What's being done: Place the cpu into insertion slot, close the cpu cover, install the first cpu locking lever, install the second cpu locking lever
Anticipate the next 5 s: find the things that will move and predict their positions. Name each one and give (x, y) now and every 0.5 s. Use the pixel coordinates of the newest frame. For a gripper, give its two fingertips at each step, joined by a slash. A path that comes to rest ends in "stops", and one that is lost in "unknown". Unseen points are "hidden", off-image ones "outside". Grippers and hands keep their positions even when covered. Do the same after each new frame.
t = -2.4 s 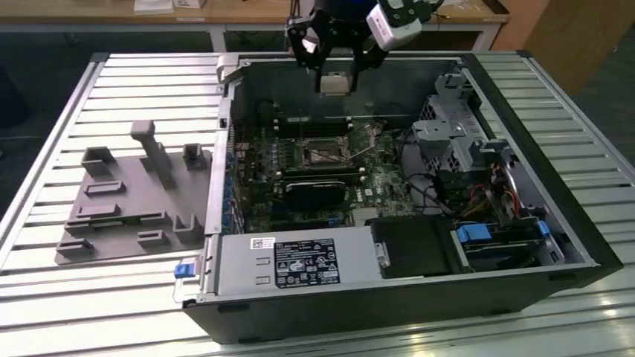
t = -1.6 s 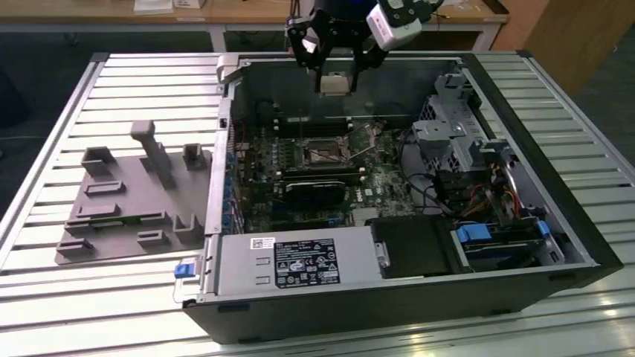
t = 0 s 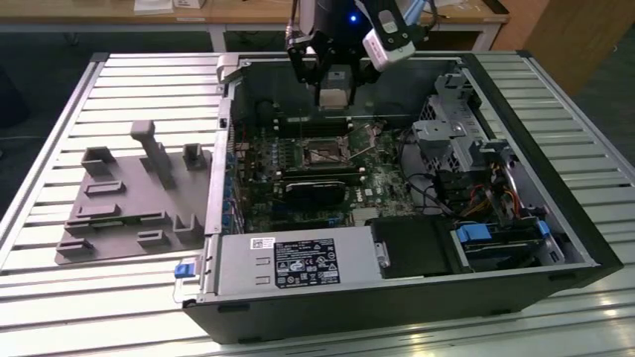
silver square CPU: (333, 98) (333, 102) (332, 106) (332, 110) (332, 114) (332, 118) (331, 122) stops
gripper: (346, 108)/(318, 108) (345, 112)/(318, 112) (345, 116)/(318, 116) (344, 120)/(318, 120) (344, 123)/(318, 123) (343, 126)/(318, 127) (343, 129)/(317, 129) stops

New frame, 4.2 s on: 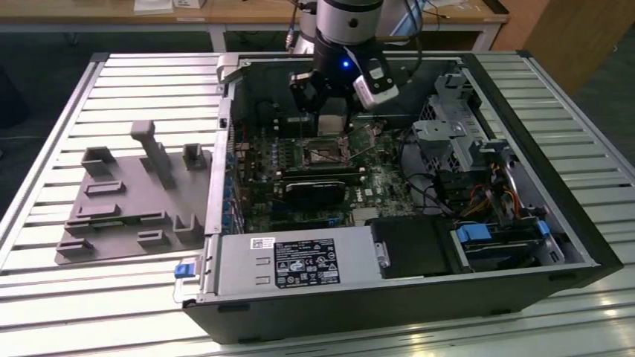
gripper: (342, 131)/(317, 131) (343, 133)/(318, 131) (343, 134)/(319, 131) (344, 135)/(319, 131) (344, 137)/(320, 131) (344, 138)/(321, 131) (345, 139)/(322, 132) (345, 141)/(322, 132) stops

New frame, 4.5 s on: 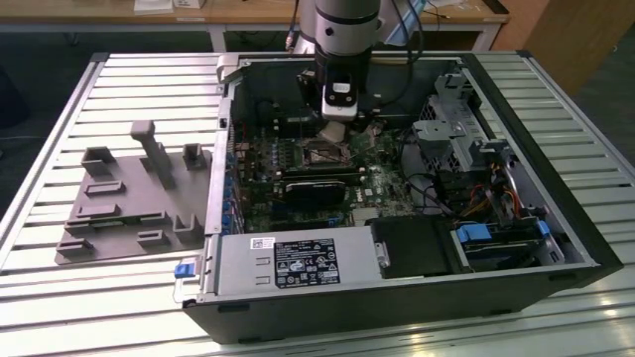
gripper: (345, 144)/(324, 133) (344, 145)/(324, 133) (343, 147)/(324, 134) (342, 148)/(325, 134) (341, 149)/(325, 134) (340, 150)/(325, 135) (340, 152)/(326, 135) (339, 153)/(327, 136) stops

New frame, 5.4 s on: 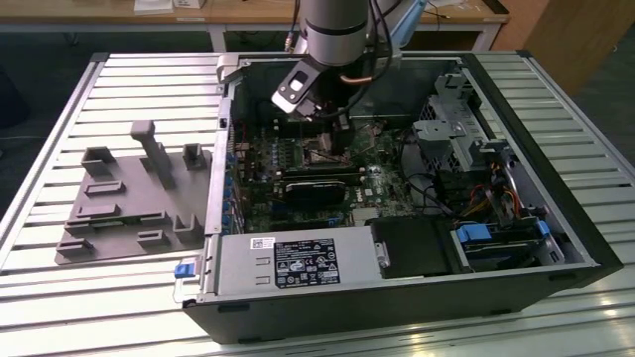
gripper: (336, 157)/(331, 139) (335, 158)/(331, 139) (334, 157)/(331, 138) (334, 156)/(331, 138) (334, 156)/(331, 138) (332, 156)/(329, 138) (328, 156)/(326, 138) (325, 157)/(322, 139) stops

